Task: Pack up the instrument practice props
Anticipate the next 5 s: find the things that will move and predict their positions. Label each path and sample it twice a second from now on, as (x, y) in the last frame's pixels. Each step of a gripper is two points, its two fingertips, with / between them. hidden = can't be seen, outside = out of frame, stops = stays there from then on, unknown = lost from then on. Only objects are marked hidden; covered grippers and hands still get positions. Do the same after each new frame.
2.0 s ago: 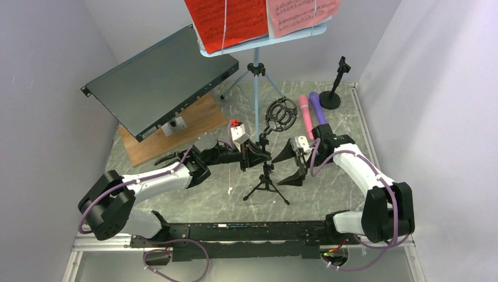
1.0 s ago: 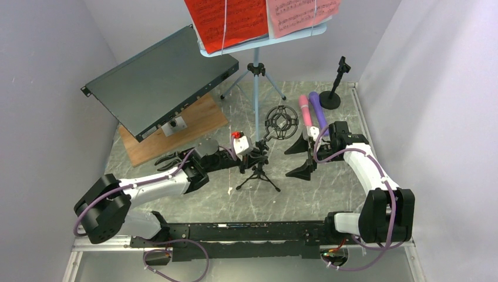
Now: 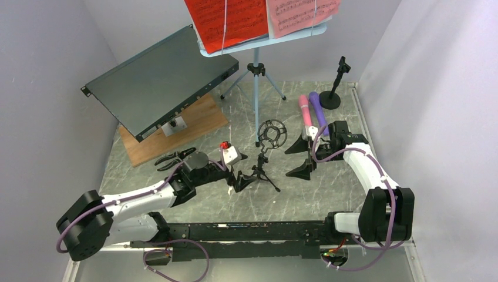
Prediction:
robot's left gripper: (247, 157)/(257, 177) (255, 156)/(264, 173) (261, 156)/(266, 164) (264, 158)/(266, 162) (265, 149)/(267, 152) (265, 145)/(268, 148) (267, 148)/(269, 151) (266, 154)/(269, 157) (260, 158)/(270, 172) (264, 156)/(271, 167) (270, 159)/(271, 161)

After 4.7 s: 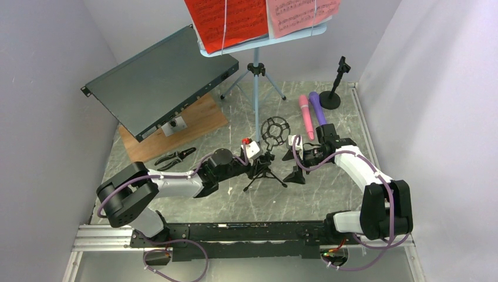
black tripod mic stand with shock mount: (268, 153) (275, 151) (285, 133) (286, 132) (287, 131) (287, 131) (287, 130) (287, 130) (299, 134) (317, 132) (354, 115)
robot's left gripper: (269, 159)/(270, 162) (276, 157)/(277, 160) (288, 136)/(290, 137) (281, 135)/(293, 142) (273, 148)/(289, 164) (253, 158)/(270, 173) (250, 158)/(267, 172) (248, 159)/(265, 173) (246, 159)/(263, 173) stops
robot's right gripper: (283, 180)/(282, 160) (287, 175)/(288, 155) (302, 162)/(308, 143) (302, 162)/(308, 144) (296, 156)/(304, 140) (283, 140)/(295, 130) (284, 135)/(293, 130) (285, 133)/(293, 130) (298, 138)/(305, 134) (316, 137)/(323, 132) (350, 120)/(359, 119)

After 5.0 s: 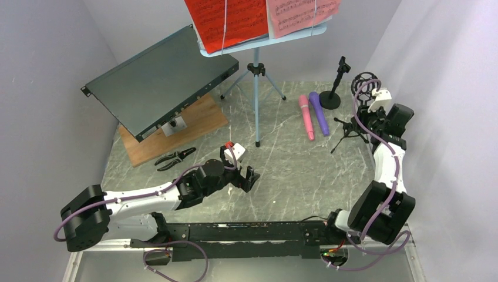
black tripod mic stand with shock mount: (358, 114) (349, 111) stops
robot's left gripper: (242, 160)/(259, 174) (242, 161)/(259, 175) (241, 161)/(258, 175) (240, 161)/(258, 175) (240, 159)/(257, 173) (239, 138)/(257, 147) (240, 119)/(258, 122) (244, 105)/(259, 105) (248, 104)/(261, 105) (257, 105)/(260, 105) (258, 105)/(260, 106)
robot's right gripper: (352, 118)/(361, 117) (346, 116)/(354, 115) (343, 113)/(352, 112) (341, 114)/(360, 111) (337, 122)/(358, 117) (320, 135)/(333, 126) (318, 138)/(329, 128) stops

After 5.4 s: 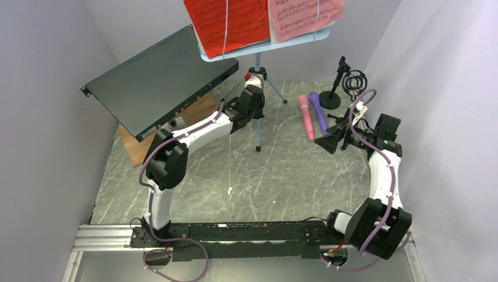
light blue music stand: (260, 64) (267, 72) (274, 79) stops
pink sheet music: (305, 17) (314, 23) (328, 30) stops
red sheet music: (230, 24) (233, 30) (240, 36) stops
white sheet music: (302, 19) (312, 25) (325, 31) stops
robot's left gripper: (259, 110)/(261, 110) (264, 122)/(267, 123) (270, 134)/(273, 134) (258, 139)/(278, 145) (246, 158)/(261, 169) (241, 155)/(256, 168) (236, 154)/(252, 168) stops
robot's right gripper: (315, 139)/(326, 130) (314, 140)/(325, 130) (314, 140)/(325, 130) (314, 140)/(325, 130) (318, 137)/(331, 126) (356, 99)/(375, 83) (363, 50)/(379, 36) (354, 39)/(367, 29) (352, 42)/(363, 35) (354, 50)/(367, 42) (353, 57)/(365, 51)

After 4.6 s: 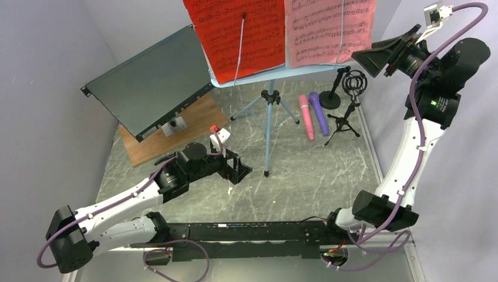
pink sheet music: (329, 31) (329, 32) (329, 32) (329, 32) (329, 31) (329, 31) (340, 27) (399, 13) (404, 56) (383, 112) (340, 141)
white sheet music: (325, 31) (325, 31) (325, 31) (325, 31) (325, 31) (325, 31) (325, 31) (335, 30) (345, 29) stops
robot's left gripper: (236, 155)/(251, 168) (236, 155)/(251, 168) (236, 155)/(251, 168) (236, 155)/(251, 168) (236, 155)/(251, 168) (236, 154)/(251, 168) (236, 155)/(251, 169) (236, 156)/(251, 169) (236, 156)/(252, 169) (241, 154)/(255, 170) (246, 154)/(256, 175)
robot's right gripper: (354, 52)/(366, 45) (352, 58)/(365, 51) (352, 61)/(366, 54) (351, 65)/(366, 58) (354, 56)/(364, 52) (351, 40)/(357, 36) (368, 22)/(369, 22) (440, 9)/(440, 9) (466, 27)/(467, 27) (419, 82)/(420, 81) (373, 116)/(373, 116)

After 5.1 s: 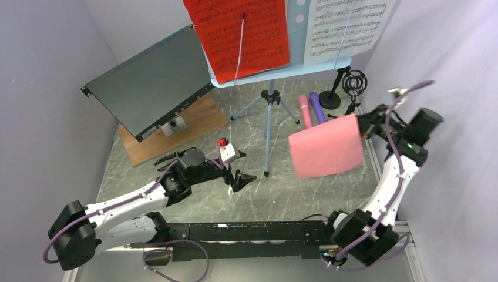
pink sheet music: (326, 146) (291, 165) (287, 172) (287, 173) (283, 170) (271, 164) (259, 171) (232, 175) (213, 170) stops
robot's left gripper: (246, 155)/(256, 176) (243, 160)/(251, 182) (249, 155)/(258, 178) (254, 158)/(263, 179) (262, 161)/(263, 162) (253, 157)/(253, 157) (245, 171)/(245, 171) (211, 179)/(211, 179) (187, 164)/(199, 164) (191, 165)/(212, 168) (222, 143)/(238, 155)
robot's right gripper: (345, 118)/(345, 118) (310, 146)/(310, 146) (302, 153)/(302, 153) (300, 153)/(300, 153) (298, 155)/(298, 155) (297, 161)/(299, 156) stops

